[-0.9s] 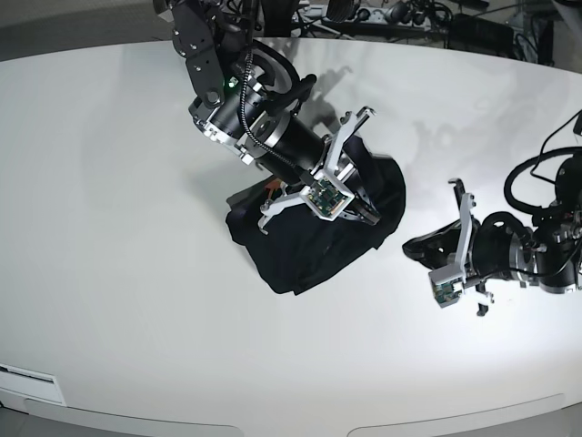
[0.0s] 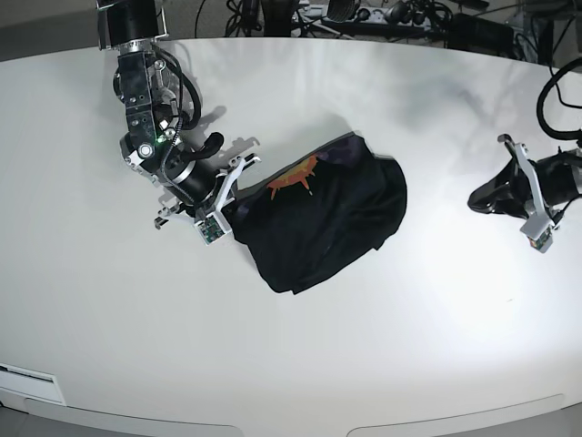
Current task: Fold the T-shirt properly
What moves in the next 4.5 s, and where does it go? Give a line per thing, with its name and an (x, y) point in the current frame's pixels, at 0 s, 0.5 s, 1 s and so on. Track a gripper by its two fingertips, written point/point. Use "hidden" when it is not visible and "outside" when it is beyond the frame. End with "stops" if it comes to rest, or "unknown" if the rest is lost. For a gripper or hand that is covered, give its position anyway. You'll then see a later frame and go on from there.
black T-shirt with sun print: (317, 213) (321, 212) (325, 211) (331, 208) (337, 205) stops
robot's left gripper: (469, 208)/(468, 207) (457, 199)/(456, 199) (450, 176)/(449, 175) (449, 173)/(449, 173) (441, 167)/(441, 166) (445, 115)/(444, 114) outside outside outside outside
robot's right gripper: (248, 229)/(247, 230) (248, 177)/(247, 177) (239, 242)/(238, 243) (279, 209)/(278, 210) (263, 184)/(261, 185) (253, 95)/(252, 96) outside outside outside outside

